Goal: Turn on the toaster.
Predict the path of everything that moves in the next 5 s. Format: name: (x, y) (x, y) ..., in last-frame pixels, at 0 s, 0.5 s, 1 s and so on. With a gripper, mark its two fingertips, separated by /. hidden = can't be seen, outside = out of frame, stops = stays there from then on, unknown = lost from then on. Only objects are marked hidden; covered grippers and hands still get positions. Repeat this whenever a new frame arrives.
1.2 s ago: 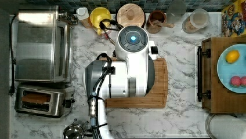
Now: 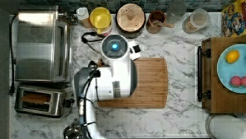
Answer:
gripper: (116, 66)/(113, 65) (94, 73)/(91, 73) (80, 85)/(77, 85) (76, 93)/(73, 94) (67, 100)/(64, 101) (61, 106)/(57, 106) (65, 103)/(61, 103) (67, 106)/(64, 105) (68, 104)/(64, 103) (70, 102)/(67, 101) (73, 100)/(69, 100)

